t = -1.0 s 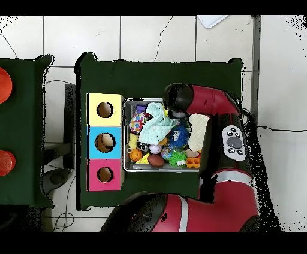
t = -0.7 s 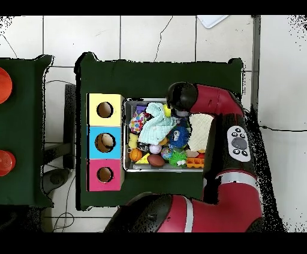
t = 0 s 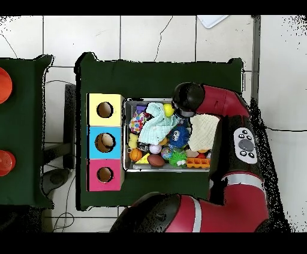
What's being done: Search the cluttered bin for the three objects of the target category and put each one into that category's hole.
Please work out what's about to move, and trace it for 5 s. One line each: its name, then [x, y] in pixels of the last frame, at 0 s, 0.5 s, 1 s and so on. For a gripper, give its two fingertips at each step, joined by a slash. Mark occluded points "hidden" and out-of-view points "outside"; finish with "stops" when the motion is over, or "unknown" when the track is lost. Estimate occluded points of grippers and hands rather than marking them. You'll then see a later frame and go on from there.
small blue and white toy: [181, 121] [182, 120] hidden hidden hidden [108, 148] [105, 153] hidden [101, 153] [100, 153] hidden
gripper: [186, 104]/[187, 104] [186, 104]/[187, 104] [176, 101]/[177, 101] [158, 98]/[159, 98] [135, 102]/[136, 102] [116, 122]/[117, 122] [113, 135]/[114, 135] [111, 138]/[112, 138] [109, 138]/[110, 138] [104, 137]/[113, 139] [105, 138]/[114, 140]

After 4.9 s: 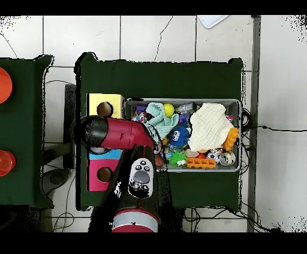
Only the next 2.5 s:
gripper: [105, 138]/[114, 140] [105, 138]/[115, 140] [111, 137]/[121, 139] [135, 131]/[145, 134] [173, 129]/[183, 132] [185, 132]/[195, 135]

